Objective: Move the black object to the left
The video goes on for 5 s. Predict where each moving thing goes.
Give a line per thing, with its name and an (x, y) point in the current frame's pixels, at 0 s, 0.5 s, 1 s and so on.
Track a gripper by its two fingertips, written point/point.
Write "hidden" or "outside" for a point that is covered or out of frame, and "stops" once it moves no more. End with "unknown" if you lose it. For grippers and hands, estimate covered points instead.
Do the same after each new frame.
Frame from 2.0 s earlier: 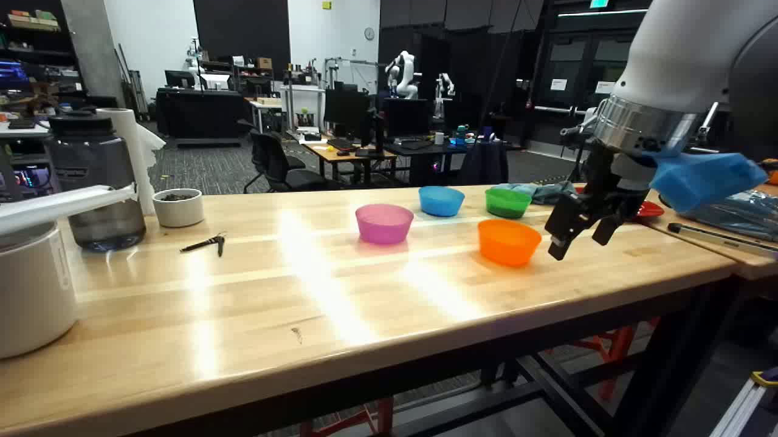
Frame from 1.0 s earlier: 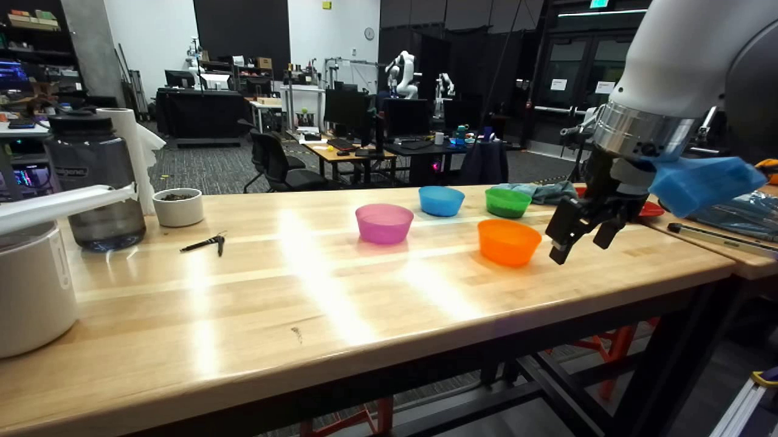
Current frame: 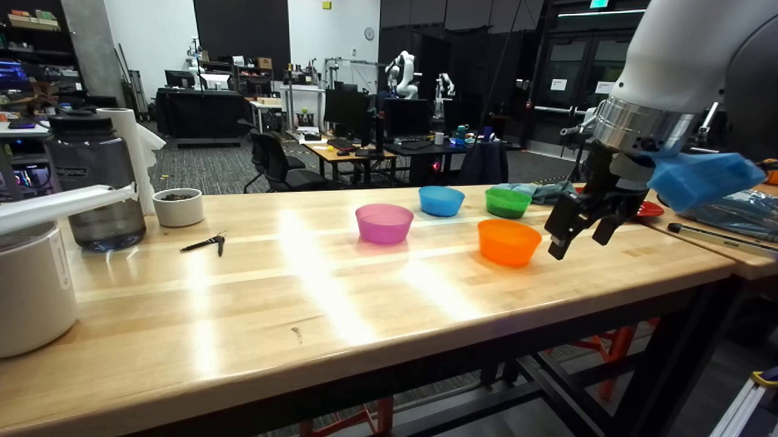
gripper: (595, 245)/(555, 259) (602, 230)/(561, 239) (620, 214)/(579, 219) (638, 202)/(598, 205) (656, 195)/(620, 197) (677, 184)/(643, 186) (679, 183)/(645, 186) (679, 185)/(646, 188) (698, 190)/(668, 191) (723, 190)/(700, 192) (736, 201)/(724, 206)

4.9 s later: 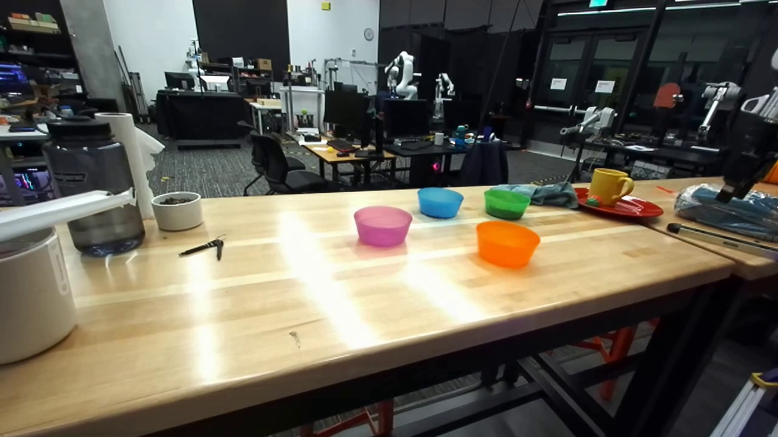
long black metal tool: (725, 239) (725, 239) (725, 239) (725, 239) (725, 239) (725, 237) (727, 225) (730, 215) (730, 217) (729, 223) (728, 231)
gripper: (734, 199)/(720, 203) (741, 209)/(736, 218) (727, 216)/(728, 228) (720, 224)/(722, 237) (716, 230)/(718, 242) (718, 235)/(720, 242) (721, 224)/(722, 231) (727, 209)/(727, 216) (729, 213)/(729, 219) (727, 221)/(727, 227) (723, 232)/(722, 238)

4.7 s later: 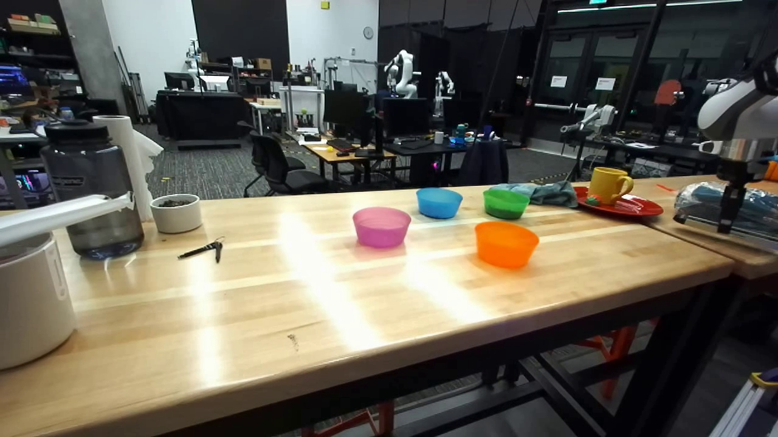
gripper: (725, 228)/(724, 233) (723, 229)/(720, 237) (722, 229)/(719, 237) (724, 226)/(720, 237) (723, 229)/(719, 239) (722, 234)/(720, 240) (717, 227)/(714, 232) (714, 217)/(711, 222) (710, 222)/(701, 225) (717, 224)/(702, 227) (721, 227)/(702, 228)

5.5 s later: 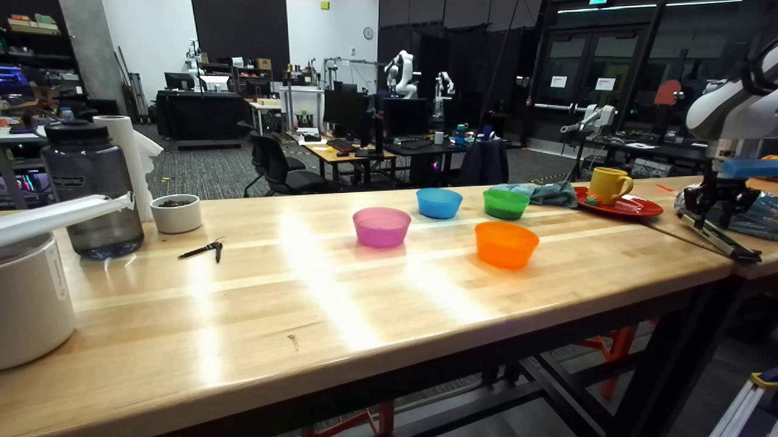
long black metal tool: (722, 237) (720, 239) (720, 239) (720, 239) (717, 239) (713, 239) (714, 232) (717, 217) (709, 207) (688, 200) (650, 203)
gripper: (722, 229)/(700, 229) (732, 221)/(691, 221) (726, 223)/(686, 221) (731, 232)/(691, 229) (727, 239)/(691, 237) (716, 238)/(693, 236) (718, 232)/(694, 230) (720, 217)/(697, 214) (712, 202)/(690, 199) (688, 197)/(668, 195) (648, 198)/(630, 197)

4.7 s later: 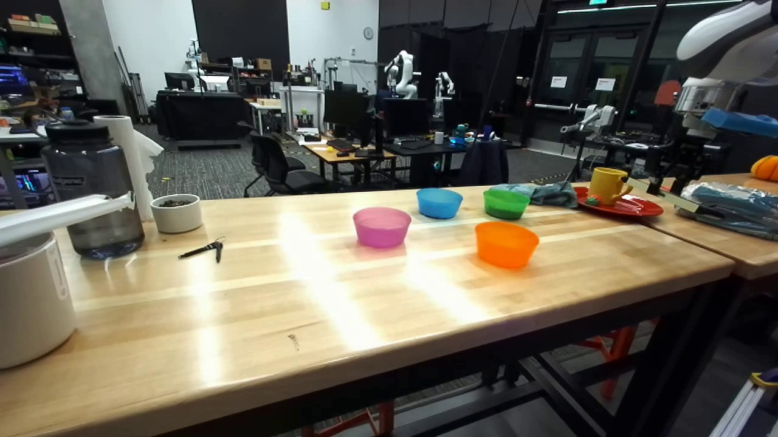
long black metal tool: (672, 199) (630, 206) (595, 214) (557, 219) (515, 225) (477, 230) (452, 228) (424, 233) (391, 246) (358, 257) (329, 261)
gripper: (672, 198)/(653, 196) (627, 202)/(610, 201) (588, 212)/(573, 215) (550, 213)/(538, 219) (508, 220)/(498, 228) (471, 225)/(461, 235) (448, 222)/(436, 231) (424, 225)/(410, 234) (392, 239)/(373, 250) (360, 246)/(337, 255) (334, 251)/(306, 259)

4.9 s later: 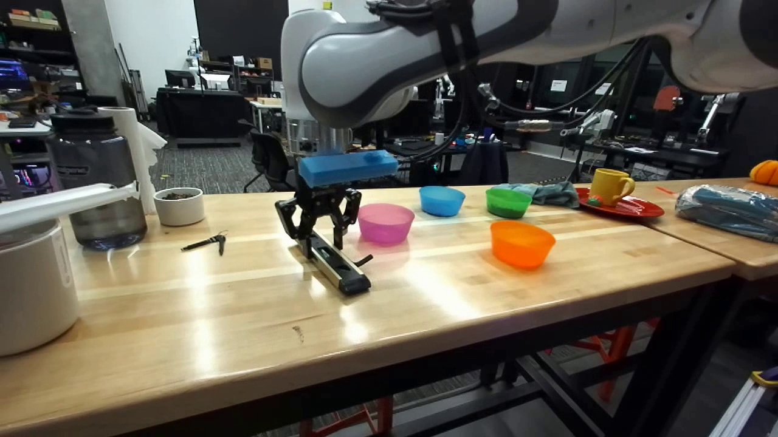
long black metal tool: (332, 261) (309, 259) (298, 256) stops
gripper: (336, 250)/(309, 258) (320, 250)/(290, 256) (313, 244)/(280, 248) (323, 232)/(271, 236) (331, 236)/(294, 241) (334, 243)/(327, 244) (352, 249)/(351, 249) (388, 234)/(375, 238) (431, 216)/(401, 227) (470, 197)/(436, 209) (505, 187)/(475, 197)

